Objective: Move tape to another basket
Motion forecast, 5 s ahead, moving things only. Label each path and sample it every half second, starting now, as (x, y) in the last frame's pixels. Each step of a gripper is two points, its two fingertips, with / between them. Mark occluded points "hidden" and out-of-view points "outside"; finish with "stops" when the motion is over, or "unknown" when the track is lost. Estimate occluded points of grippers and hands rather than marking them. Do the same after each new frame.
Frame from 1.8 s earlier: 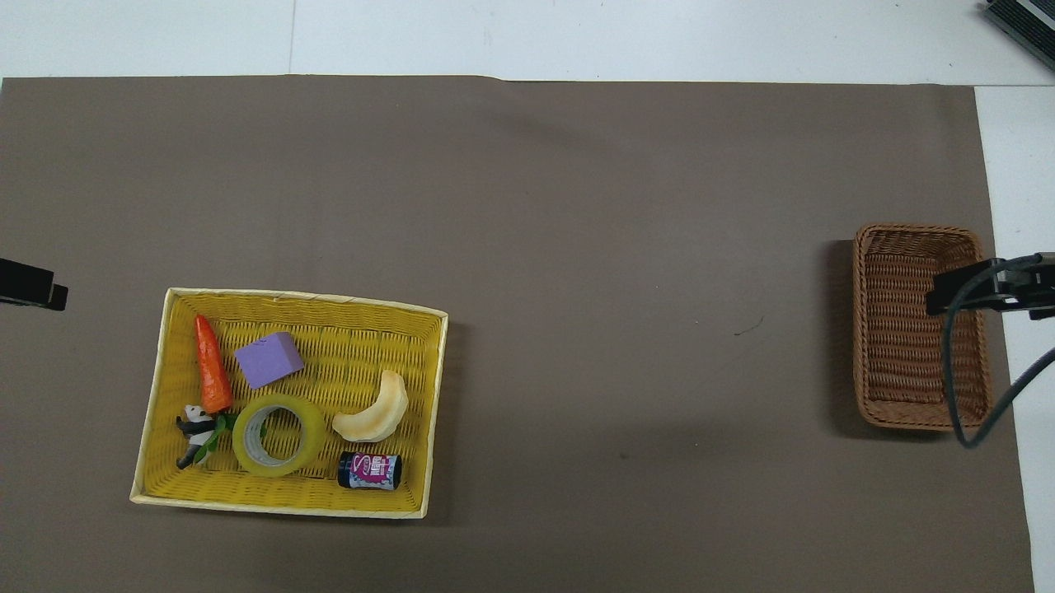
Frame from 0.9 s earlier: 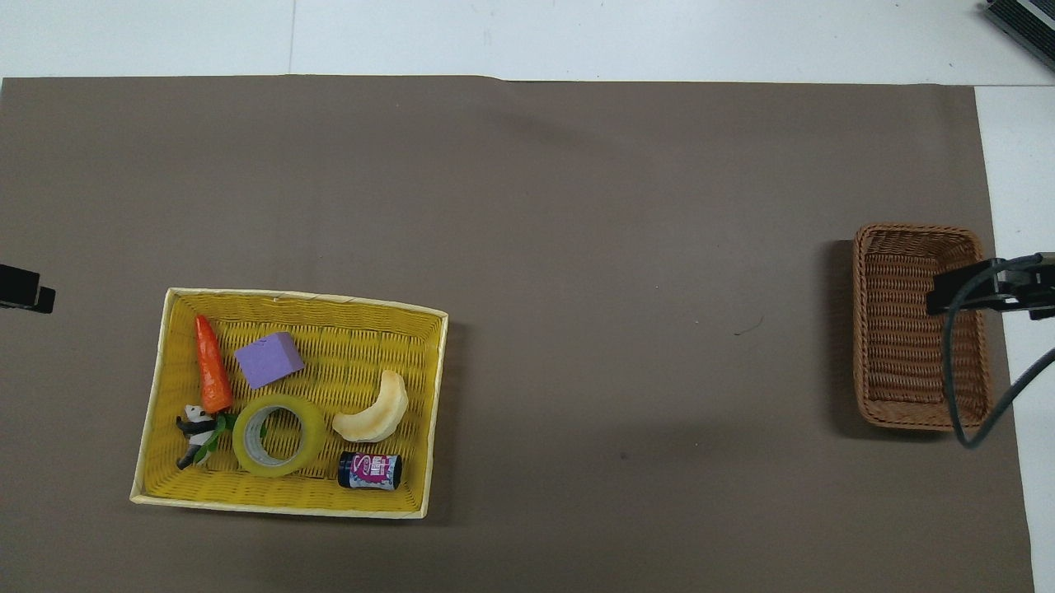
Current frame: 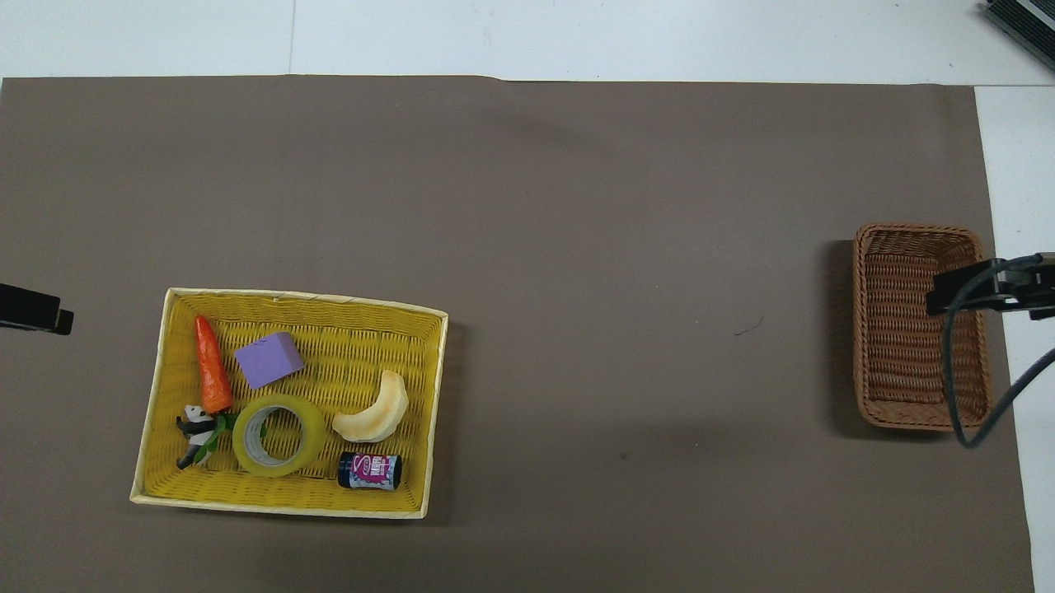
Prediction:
yellow tape roll: (279, 435) (279, 435) (279, 435) (279, 435) (279, 435) (279, 435) (279, 435) (284, 437) (279, 438) (243, 416) (219, 394)
robot's left gripper: (57, 324)/outside (119, 344)/(32, 339) (176, 381)/(100, 374) (225, 408)/(158, 401) (278, 446)/(218, 436) (282, 452)/(223, 442) (282, 452)/(223, 441) (277, 451)/(234, 444) (260, 444)/(245, 441) (213, 414)/(196, 411) (157, 389)/(137, 387)
robot's right gripper: (1035, 307)/(937, 303) (1035, 307)/(937, 303) (1035, 308)/(937, 305) (1035, 309)/(937, 305) (1035, 310)/(937, 307) (1035, 312)/(937, 308) (1035, 312)/(937, 308) (1036, 313)/(937, 309) (1035, 313)/(937, 309) (1035, 314)/(937, 310) (943, 306)/(865, 299)

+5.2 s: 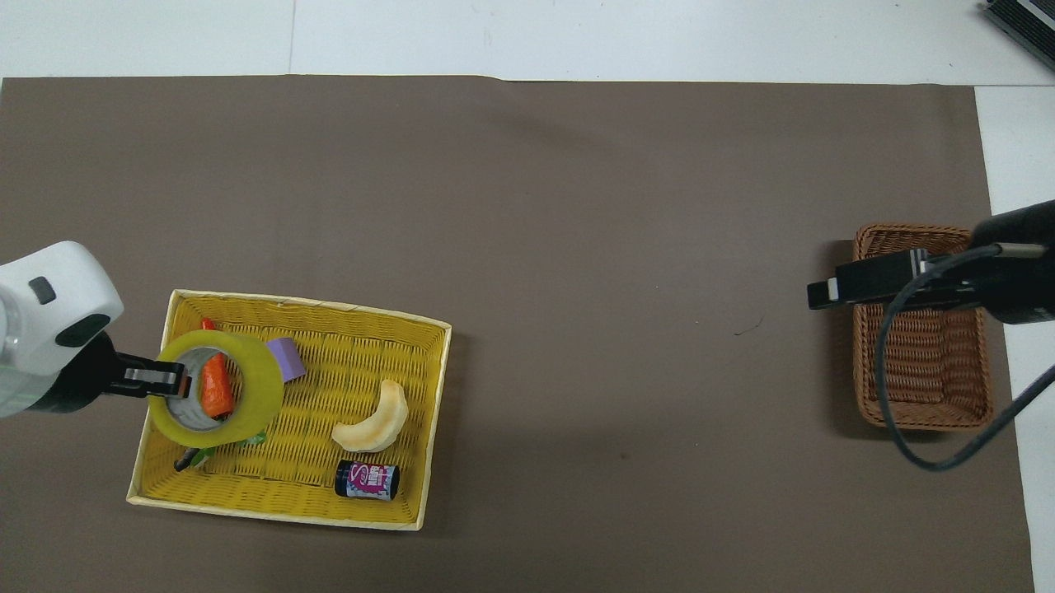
yellow tape roll: (216, 389) (356, 400) (509, 387) (565, 374) (575, 371) (574, 366) (588, 354) (724, 325) (845, 309) (902, 329) (920, 348)
robot's left gripper: (181, 388)/(161, 387) (321, 401)/(303, 402) (479, 389)/(462, 392) (540, 377)/(523, 382) (543, 377)/(525, 382) (550, 373)/(517, 383) (491, 334)/(425, 369) (349, 309)/(277, 340) (173, 331)/(82, 338) (121, 304)/(23, 307) (101, 297)/(4, 298)
robot's right gripper: (879, 302)/(808, 298) (745, 330)/(682, 323) (596, 361)/(537, 335) (610, 387)/(553, 367) (630, 377)/(584, 360) (610, 383)/(577, 369) (617, 374)/(586, 357) (719, 348)/(693, 330) (898, 326)/(884, 308) (937, 333)/(926, 332) (960, 357)/(950, 362)

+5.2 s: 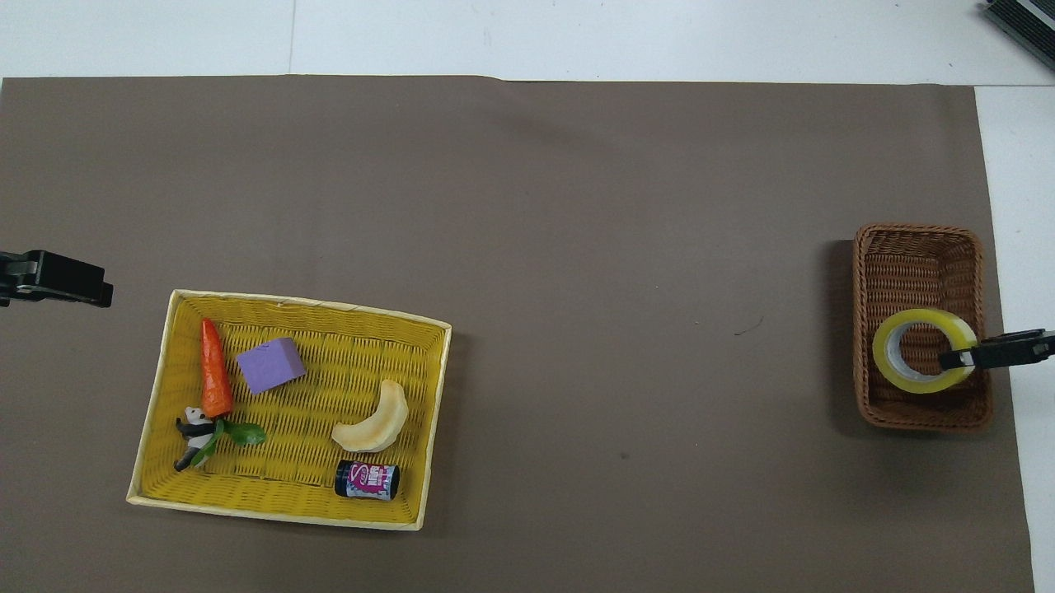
yellow tape roll: (925, 351) (925, 341) (927, 339) (936, 331) stops
robot's right gripper: (963, 354)/(953, 359) (964, 344)/(953, 350) (976, 334)/(957, 346) (997, 264)/(972, 283) (1019, 210)/(968, 234) (990, 204)/(911, 221) (976, 253)/(884, 258) (1027, 314)/(925, 315) (1039, 319)/(938, 319) outside/(965, 324) outside/(961, 324)

